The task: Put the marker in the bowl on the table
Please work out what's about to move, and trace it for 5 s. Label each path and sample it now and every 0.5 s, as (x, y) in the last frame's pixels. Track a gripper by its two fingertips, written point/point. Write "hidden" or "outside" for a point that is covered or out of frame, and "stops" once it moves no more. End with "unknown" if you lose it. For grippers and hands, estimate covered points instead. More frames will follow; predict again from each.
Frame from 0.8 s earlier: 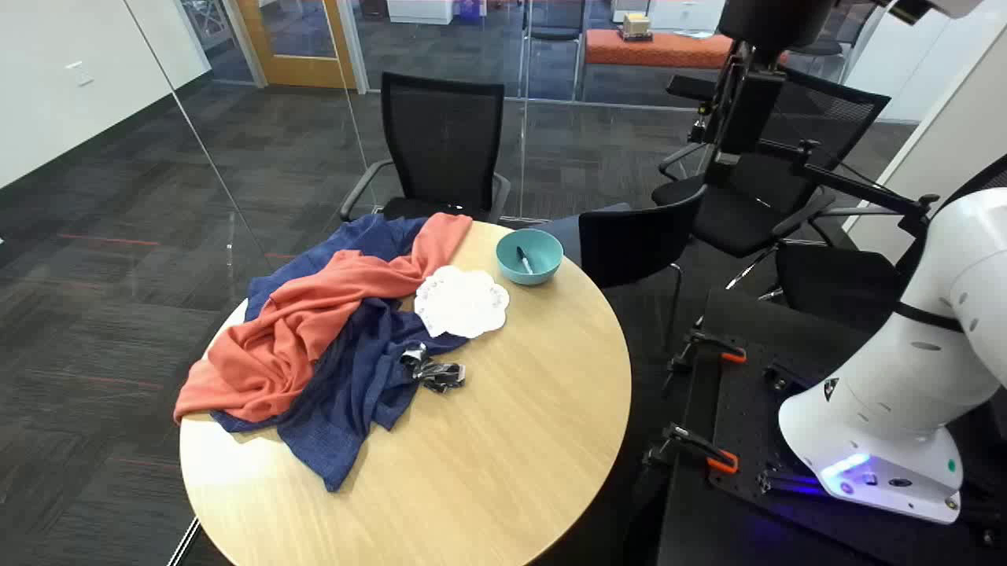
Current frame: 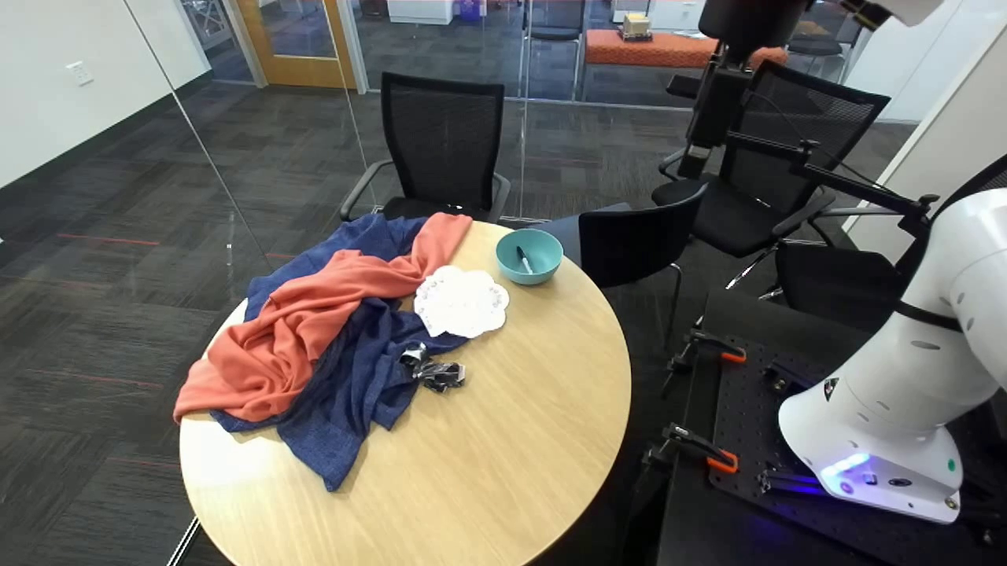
gripper: (688, 139)/(681, 173) (621, 149)/(590, 170) (585, 190)/(551, 206) (563, 214)/(530, 229) (558, 215)/(525, 230) (558, 223)/(525, 237) (555, 236)/(525, 248) (549, 248)/(520, 260) (545, 254)/(517, 266) (535, 261)/(522, 266) (529, 261)/(525, 263)

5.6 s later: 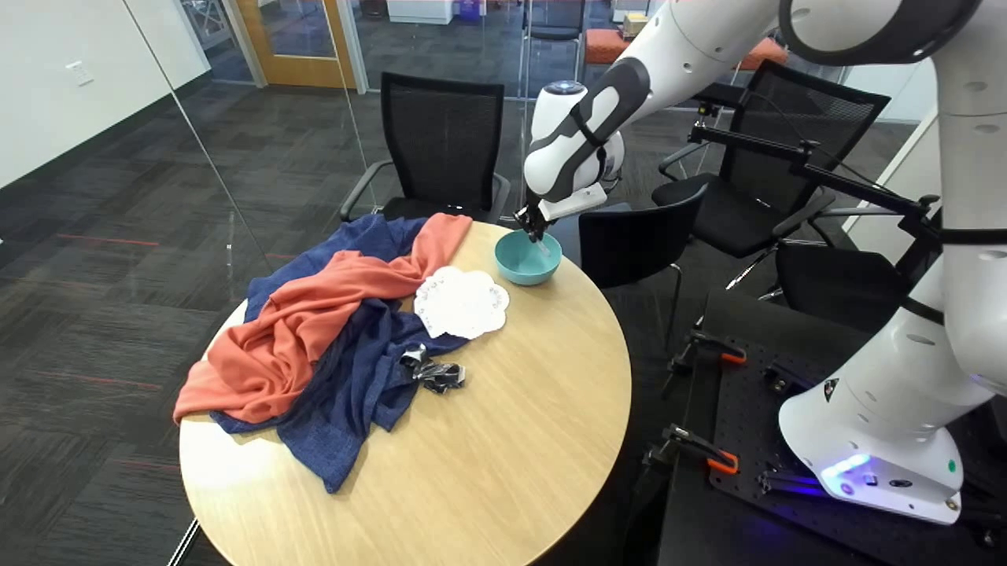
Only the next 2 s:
black-capped marker: (533, 236) (543, 253) (551, 297) (560, 315) (559, 341)
gripper: (538, 236)/(534, 238) (545, 251)/(541, 254) (555, 297)/(552, 302) (563, 311)/(562, 316) (563, 313)/(564, 331)

